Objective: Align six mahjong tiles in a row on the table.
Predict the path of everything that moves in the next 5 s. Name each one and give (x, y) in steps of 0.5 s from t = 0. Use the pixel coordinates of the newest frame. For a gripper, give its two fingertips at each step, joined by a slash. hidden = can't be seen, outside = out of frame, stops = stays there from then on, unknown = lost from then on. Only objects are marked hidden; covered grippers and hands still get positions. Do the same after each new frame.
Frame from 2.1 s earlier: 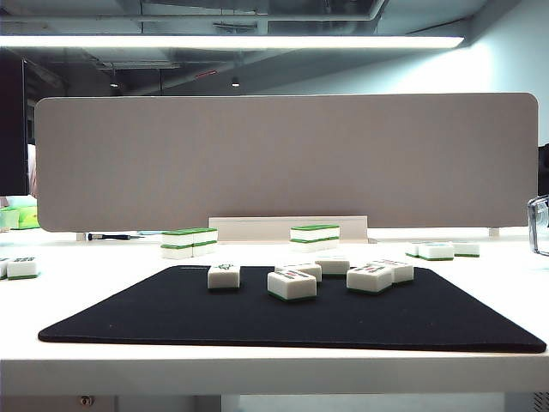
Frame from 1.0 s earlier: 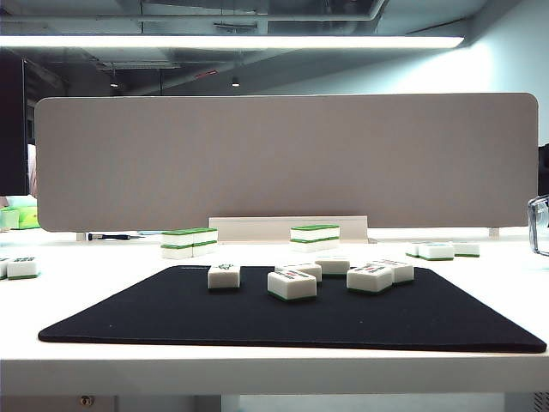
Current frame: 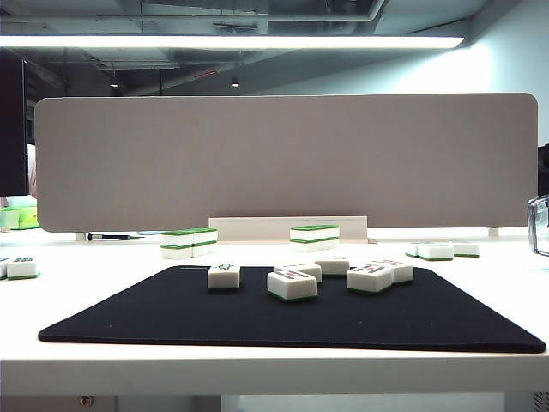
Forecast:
white mahjong tile with green bird pattern: (224, 276) (224, 276) (224, 276) (224, 276) (224, 276) (224, 276) (224, 276) (224, 276) (224, 276) (217, 274) (197, 267)
robot's left gripper: outside outside outside outside (58, 54)/(68, 45) (152, 123)/(162, 118) (176, 188)/(188, 186) (207, 229)/(216, 244) (222, 257)/(225, 277) (225, 274)/(227, 287) (199, 265)/(199, 272)

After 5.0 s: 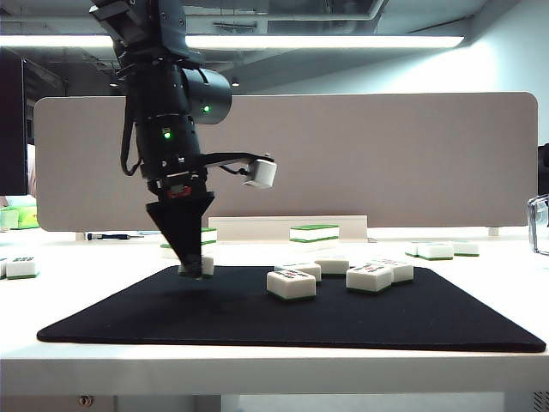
white mahjong tile with green bird pattern: (196, 266) (178, 274) (163, 281) (169, 280) (169, 280) (169, 280) (169, 280) (168, 280) (160, 281) (149, 283) (149, 283)
white mahjong tile with green back: (298, 273) (298, 273) (298, 273) (298, 273) (298, 273) (295, 272) (253, 263) (219, 263) (197, 272) (194, 278) (196, 278)
robot's left gripper: (196, 266)/(195, 273) (172, 267)/(164, 277) (165, 285)/(153, 298) (237, 217)/(263, 210) (290, 268)/(316, 279) (295, 272)/(307, 277) (251, 256)/(266, 260) (213, 267)/(236, 266) (183, 277)/(206, 278) (183, 267)/(220, 266) (117, 232)/(129, 238)

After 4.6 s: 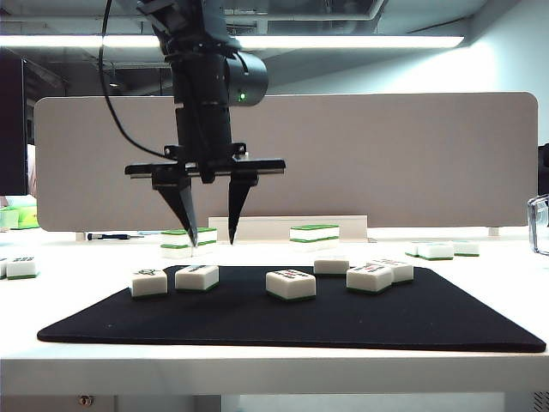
white mahjong tile with green bird pattern: (149, 283) (149, 283) (149, 283) (151, 283) (160, 281) (162, 281) (164, 280) (168, 278) stops
robot's left gripper: (196, 244)/(231, 243) (112, 232)/(116, 234) (118, 252)/(120, 253) (123, 275)/(126, 276) (149, 275)/(152, 276) (140, 269)/(143, 269) (154, 274)/(157, 275) (178, 278)/(181, 278) (257, 234)/(259, 234) (314, 229)/(357, 223) (305, 253)/(352, 251)

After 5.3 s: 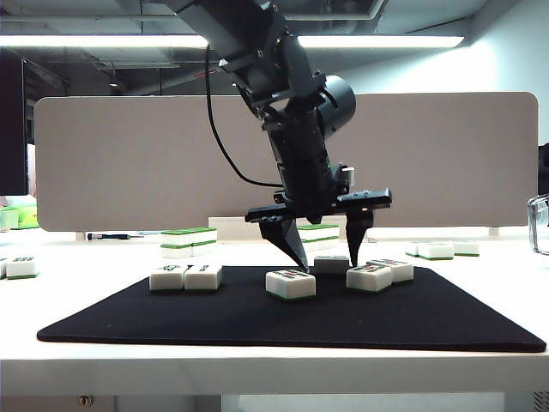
white mahjong tile with green back: (332, 266) (322, 260) (309, 248) (278, 229) (256, 214) (238, 248) (238, 268) (235, 277) stops
white mahjong tile with green back: (291, 285) (291, 285) (291, 285) (291, 285) (291, 285) (291, 285) (291, 285) (291, 285) (291, 285) (287, 284) (281, 278)
robot's left gripper: (307, 267)/(355, 265) (314, 267)/(349, 265) (297, 244)/(327, 250) (278, 219)/(292, 226) (251, 218)/(261, 215) (234, 255)/(233, 256) (240, 278)/(238, 283) (240, 277)/(237, 284) (287, 247)/(315, 243) (275, 274)/(305, 282) (276, 270)/(291, 279)

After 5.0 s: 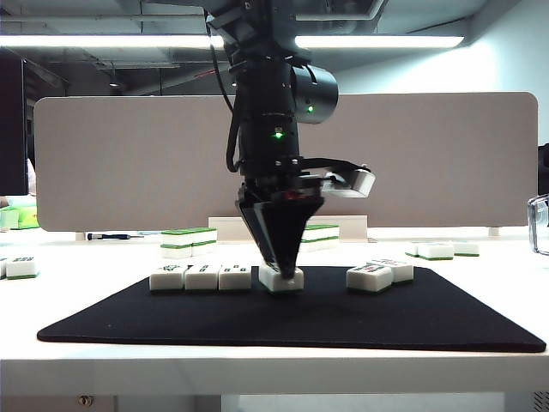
white mahjong tile with green back: (280, 278) (267, 274) stops
white mahjong tile with green back: (370, 278) (370, 278) (370, 278) (370, 278) (367, 278) (349, 275) (314, 273) (320, 274) stops
robot's left gripper: (275, 269)/(289, 278) (262, 262)/(266, 272) (261, 266)/(265, 277) (297, 222)/(315, 236) (354, 262)/(398, 273) (352, 269)/(374, 274) (295, 270)/(322, 270) (309, 218)/(348, 216) (303, 223)/(307, 231) (325, 251)/(320, 263) (337, 260)/(333, 268)

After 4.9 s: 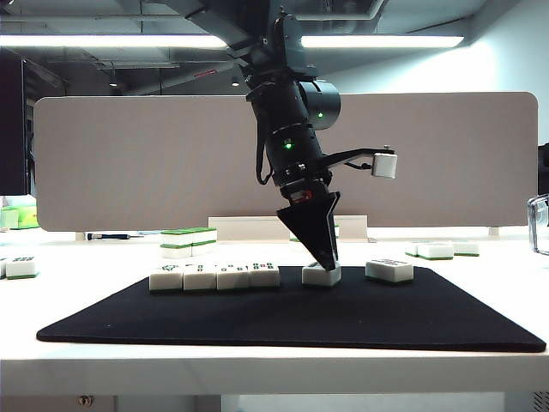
white mahjong tile with green back: (322, 274) (312, 275) (311, 276) (311, 276) (311, 276) (310, 276) (311, 274) (305, 274) stops
robot's left gripper: (335, 260)/(331, 269) (336, 276)/(332, 285) (304, 250)/(320, 257) (314, 260)/(342, 259) (296, 266)/(326, 268) (303, 278)/(326, 278) (300, 279)/(325, 276) (286, 277)/(324, 273) (346, 213)/(384, 205) (399, 235)/(417, 235) (397, 257)/(415, 258)

